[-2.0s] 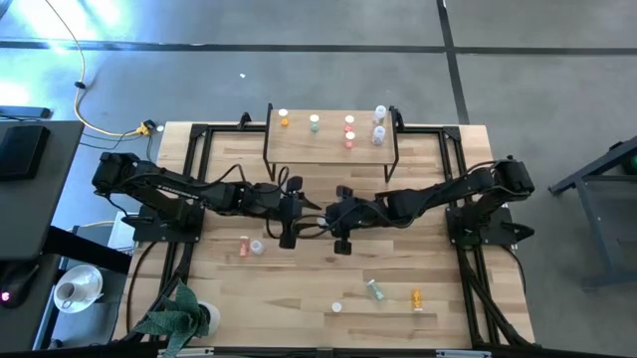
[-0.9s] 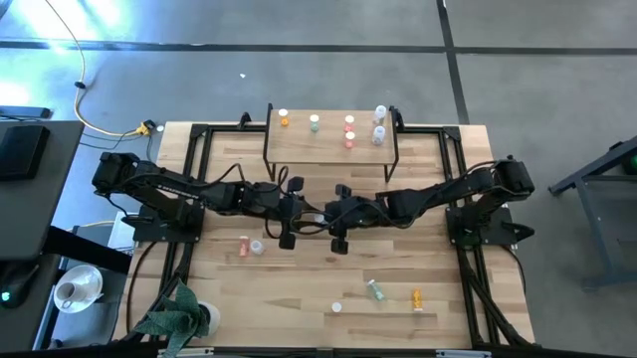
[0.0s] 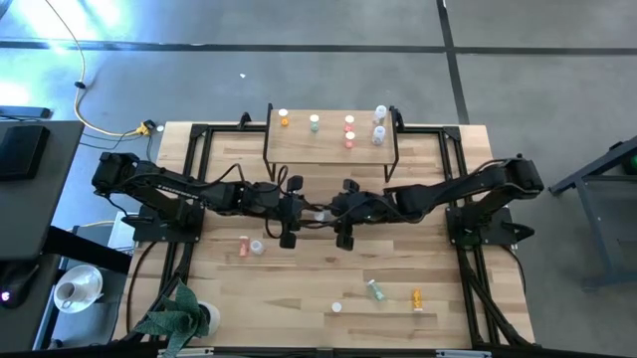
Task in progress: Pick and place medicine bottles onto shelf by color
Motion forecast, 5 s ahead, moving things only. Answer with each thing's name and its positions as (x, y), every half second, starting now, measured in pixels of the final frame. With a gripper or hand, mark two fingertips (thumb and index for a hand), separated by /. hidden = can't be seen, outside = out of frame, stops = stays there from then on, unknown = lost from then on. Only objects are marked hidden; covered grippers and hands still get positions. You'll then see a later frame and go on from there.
green bottle with white cap: (320, 217) (314, 187) (311, 138) stops
robot's left gripper: (322, 213)/(321, 221) (317, 179)/(318, 187) (310, 119)/(313, 125) (315, 126)/(318, 132) (314, 129)/(316, 134) (312, 127)/(316, 134) (313, 125)/(318, 134) (308, 117)/(314, 128) (300, 141)/(304, 154) (308, 181)/(309, 194) (303, 213)/(303, 227)
robot's right gripper: (321, 222)/(323, 210) (337, 213)/(339, 200) (343, 206)/(345, 193) (343, 206)/(345, 193) (344, 207)/(346, 194) (344, 207)/(346, 194) (344, 207)/(346, 194) (346, 208)/(348, 195) (353, 215)/(356, 203) (365, 245)/(367, 233) (370, 271)/(369, 258)

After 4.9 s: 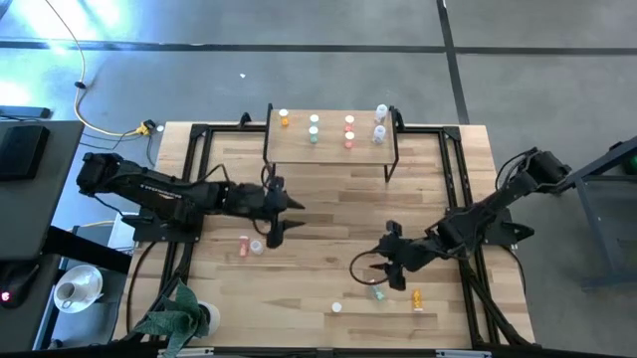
orange bottle with white cap: (336, 307) (336, 307) (336, 307) (336, 307) (336, 307) (336, 307) (336, 307) (333, 302) (326, 270) (323, 222) (317, 217)
human hand: outside outside outside outside outside outside outside outside outside (1, 331)/(15, 328) (3, 294)/(30, 282)
robot's left gripper: (305, 208)/(305, 222) (301, 222)/(301, 237) (301, 222)/(301, 237) (301, 222)/(301, 237) (301, 222)/(301, 237) (301, 222)/(301, 237) (301, 222)/(301, 237) (301, 222)/(301, 236) (300, 222)/(299, 237) (297, 221)/(297, 235) (297, 214)/(297, 228)
robot's right gripper: (370, 266)/(369, 254) (364, 288)/(362, 276) (354, 304)/(351, 292) (343, 314)/(340, 301) (339, 312)/(337, 299) (337, 312)/(335, 299) (334, 316)/(331, 303) (332, 312)/(331, 306) (319, 282)/(319, 276) (320, 230)/(321, 225) (315, 222)/(315, 216)

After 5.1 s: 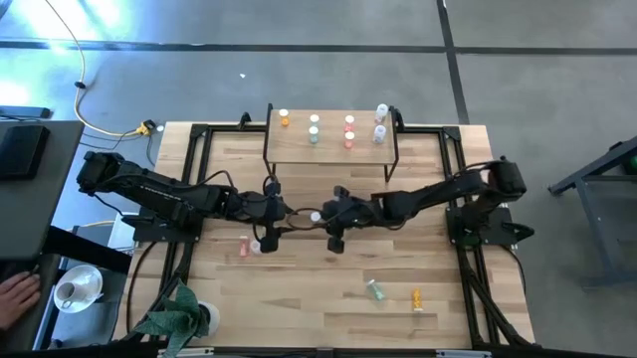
orange bottle with white cap: (316, 218) (303, 227) (298, 224) (297, 224) (296, 224) (296, 224) (296, 224) (296, 223) (296, 221) (297, 203) (293, 153)
black computer mouse: (16, 283) (17, 281) (14, 283) (13, 289) (11, 294) stops
human hand: (3, 284)/(34, 271) (0, 277)/(20, 264) (0, 279)/(14, 265) (0, 286)/(11, 271) (0, 292)/(9, 278) stops
robot's left gripper: (297, 214)/(297, 228) (299, 216)/(298, 230) (299, 218)/(298, 232) (299, 217)/(298, 231) (299, 215)/(298, 229) (300, 218)/(299, 227) (300, 220)/(299, 228) (300, 219)/(299, 227) (300, 216)/(299, 224) (301, 199)/(302, 207) (298, 142)/(301, 149)
robot's right gripper: (314, 224)/(315, 219) (302, 234)/(303, 229) (296, 229)/(297, 224) (295, 230)/(296, 225) (294, 233)/(295, 228) (292, 232)/(293, 226) (292, 231)/(293, 225) (293, 233)/(295, 222) (307, 229)/(309, 217) (322, 217)/(324, 205) (337, 208)/(342, 196)

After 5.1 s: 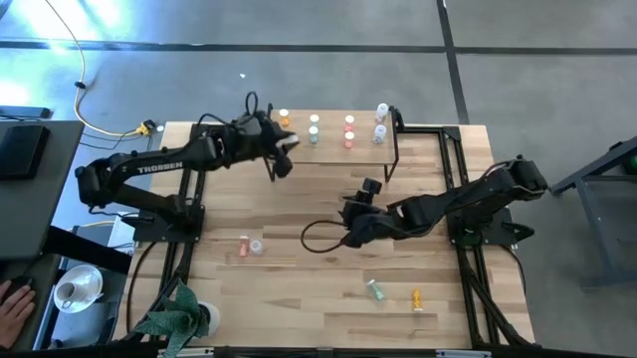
orange bottle with white cap: (292, 142) (284, 131) stops
robot's left gripper: (295, 134)/(298, 141) (285, 125)/(289, 130) (284, 125)/(288, 130) (284, 128)/(289, 133) (285, 127)/(290, 134) (284, 119)/(291, 128) (288, 132)/(293, 142) (296, 187)/(297, 198) (293, 220)/(293, 231) (292, 226)/(292, 238) (292, 226)/(292, 238)
robot's right gripper: (339, 210)/(343, 198) (341, 208)/(346, 196) (341, 208)/(346, 196) (342, 208)/(347, 196) (342, 208)/(347, 196) (342, 208)/(347, 196) (345, 209)/(350, 197) (354, 225)/(359, 214) (367, 255)/(373, 245) (375, 276)/(380, 266) (370, 287)/(376, 277)

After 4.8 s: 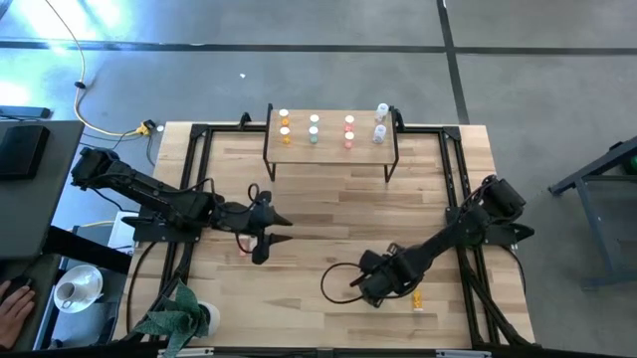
green bottle with white cap: hidden hidden hidden hidden (322, 248) (308, 255) (298, 264) (288, 255) (284, 243) (285, 242) (290, 238)
robot's left gripper: (292, 226)/(292, 238) (293, 225)/(293, 237) (296, 222)/(295, 234) (297, 208)/(298, 220) (299, 214)/(298, 226) (302, 229)/(297, 242) (294, 249)/(286, 264) (292, 249)/(285, 263) (294, 243)/(289, 256) (295, 245)/(292, 252) (299, 237)/(297, 245)
robot's right gripper: (373, 281)/(378, 271) (370, 288)/(376, 279) (372, 288)/(376, 281) (347, 267)/(350, 261) (317, 245)/(321, 238) (297, 256)/(298, 247) (287, 269)/(287, 259) (276, 258)/(276, 247) (273, 247)/(273, 236) (275, 244)/(275, 232) (286, 233)/(288, 213)

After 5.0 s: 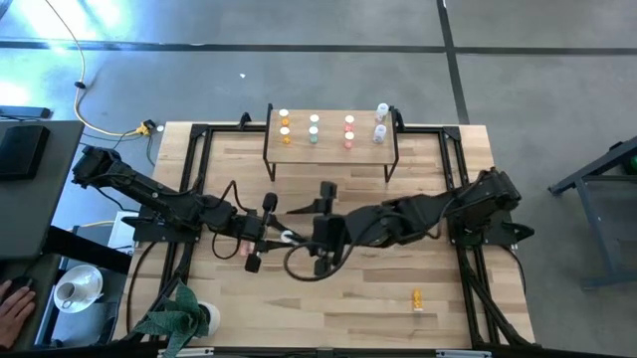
green bottle with white cap: (290, 238) (300, 244) (306, 248) hidden hidden hidden hidden (317, 212) (322, 186) (325, 159) (323, 141)
robot's left gripper: (299, 237)/(297, 245) (308, 244)/(306, 251) (312, 251)/(311, 257) (312, 254)/(310, 260) (313, 252)/(312, 259) (315, 246)/(314, 252) (316, 238)/(315, 248) (309, 220)/(309, 238) (297, 213)/(296, 231) stops
robot's right gripper: (286, 233)/(288, 213) (318, 222)/(321, 204) (327, 255)/(326, 238) (313, 259)/(311, 242) (308, 257)/(306, 241) (307, 254)/(306, 243) (309, 247)/(307, 239) (312, 231)/(311, 223) (320, 190)/(320, 181) (319, 159)/(321, 152) (319, 142)/(322, 136)

